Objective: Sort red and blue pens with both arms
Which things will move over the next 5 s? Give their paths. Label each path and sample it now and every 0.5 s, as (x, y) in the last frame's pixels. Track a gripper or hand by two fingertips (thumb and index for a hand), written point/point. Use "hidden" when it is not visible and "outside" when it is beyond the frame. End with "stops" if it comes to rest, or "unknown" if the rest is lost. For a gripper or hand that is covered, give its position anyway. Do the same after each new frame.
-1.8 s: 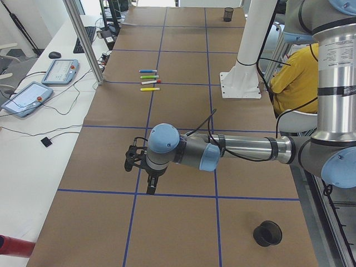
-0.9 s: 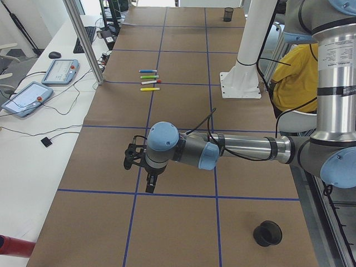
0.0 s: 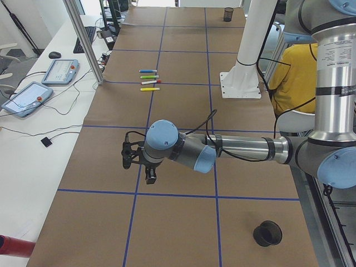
robot's left gripper: (148, 178)/(147, 157) (146, 180)/(147, 158) (144, 175)/(142, 154) (137, 164)/(139, 143) (139, 179)/(145, 160) (149, 190)/(156, 172) (151, 185)/(157, 166) (139, 165)/(146, 147) (134, 140)/(139, 123) (139, 115)/(141, 101) (152, 96)/(152, 84)
robot's right gripper: (176, 9)/(176, 5) (176, 9)/(176, 5) (176, 9)/(176, 5) (176, 9)/(175, 5) (176, 9)/(175, 5) (176, 9)/(176, 5) (175, 9)/(175, 5) (169, 8)/(169, 4) (164, 13)/(164, 9) (161, 15)/(162, 11) (160, 18)/(160, 14)

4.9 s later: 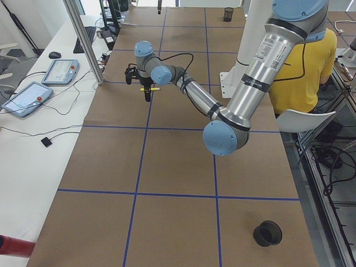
robot's left gripper: (149, 101)/(149, 89) (160, 86)/(159, 77) (161, 78)/(160, 70) (161, 81)/(161, 73) (161, 82)/(160, 76) (158, 83)/(157, 77) (157, 83)/(156, 79) (157, 83)/(157, 80) stops

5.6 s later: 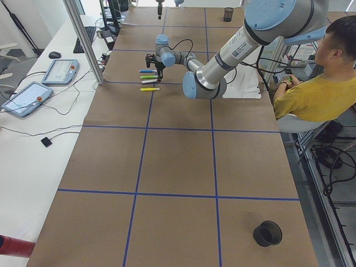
white pen with red cap: (151, 81) (150, 79) (150, 79) (150, 88) (150, 96) (152, 119) (153, 142) (158, 165) (174, 187) (190, 208) (212, 223)
hand on the left: (289, 81)/(288, 77) (285, 82)/(283, 79) (282, 83)/(280, 80) stops
hand on the right: (293, 80)/(289, 75) (290, 81)/(287, 77) (287, 82)/(286, 78) (287, 83)/(285, 80) (286, 84)/(285, 81) (286, 83)/(285, 80) (286, 83)/(285, 79) stops
robot's left gripper: (160, 82)/(159, 80) (159, 78)/(158, 77) (159, 79)/(159, 77) (160, 86)/(160, 84) (162, 96)/(162, 94) (161, 113)/(161, 110) (165, 140)/(166, 137) (165, 173)/(168, 171) (179, 196)/(182, 194) (206, 226)/(210, 224) (240, 250)/(243, 248)

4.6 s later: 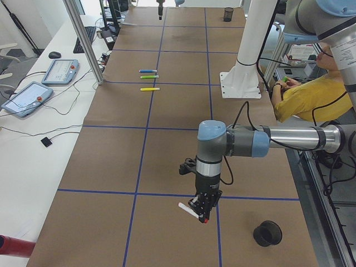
white pen with red cap: (193, 213) (217, 225) (242, 237) (266, 249) (271, 239) (277, 231) (285, 235) (285, 238) (284, 242) (280, 239) (280, 237)
hand on the right: (288, 82)/(285, 78) (287, 81)/(283, 77) (286, 80)/(281, 76) (285, 80)/(279, 76) (286, 78)/(280, 73) (288, 77)/(282, 71) (294, 80)/(290, 78) (293, 81)/(289, 79) stops
robot's left gripper: (212, 231)/(216, 229) (247, 254)/(251, 252) (275, 266)/(279, 264) (281, 259)/(284, 256) (285, 248)/(288, 245) (292, 241)/(295, 238) (300, 245)/(303, 242) (304, 250)/(307, 247) (300, 253)/(302, 250) (294, 249)/(297, 245) (292, 248)/(295, 244)

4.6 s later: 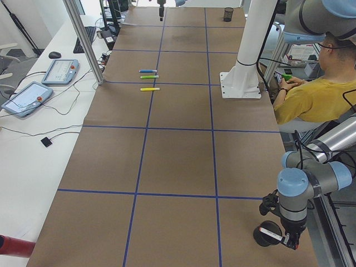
hand on the right: (291, 81)/(287, 80) (292, 80)/(287, 78) (292, 79)/(287, 76) (296, 74)/(293, 70) (311, 60)/(311, 53) outside outside outside outside outside outside
robot's left gripper: (293, 248)/(295, 245) (293, 248)/(295, 244) (298, 247)/(300, 244) (300, 247)/(303, 244) (301, 248)/(304, 243) (297, 248)/(301, 240) (256, 238)/(267, 221) (213, 207)/(224, 188) (179, 188)/(184, 168) (155, 195)/(158, 174) (156, 195)/(158, 173)

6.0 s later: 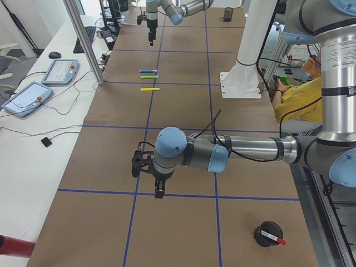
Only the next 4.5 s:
hand on the left: (284, 85)/(278, 80) outside outside outside outside outside outside outside outside (289, 77)/(285, 73)
hand on the right: (309, 63)/(312, 56) outside outside outside outside outside outside outside outside (294, 77)/(290, 75)
robot's right gripper: (152, 47)/(154, 42) (149, 55)/(152, 49) (153, 62)/(155, 55) (156, 68)/(157, 61) (154, 72)/(155, 66) (156, 74)/(157, 70) stops

